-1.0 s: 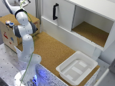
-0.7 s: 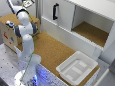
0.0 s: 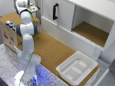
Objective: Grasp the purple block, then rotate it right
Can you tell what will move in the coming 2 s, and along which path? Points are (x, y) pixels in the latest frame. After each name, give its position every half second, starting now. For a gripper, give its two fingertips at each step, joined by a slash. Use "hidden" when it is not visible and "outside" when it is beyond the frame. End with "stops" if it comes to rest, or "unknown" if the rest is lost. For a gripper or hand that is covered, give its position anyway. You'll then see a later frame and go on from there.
gripper: (30, 15)/(24, 17) (30, 17)/(25, 19) (30, 19)/(25, 20) (30, 19)/(26, 20) (29, 18)/(27, 19)

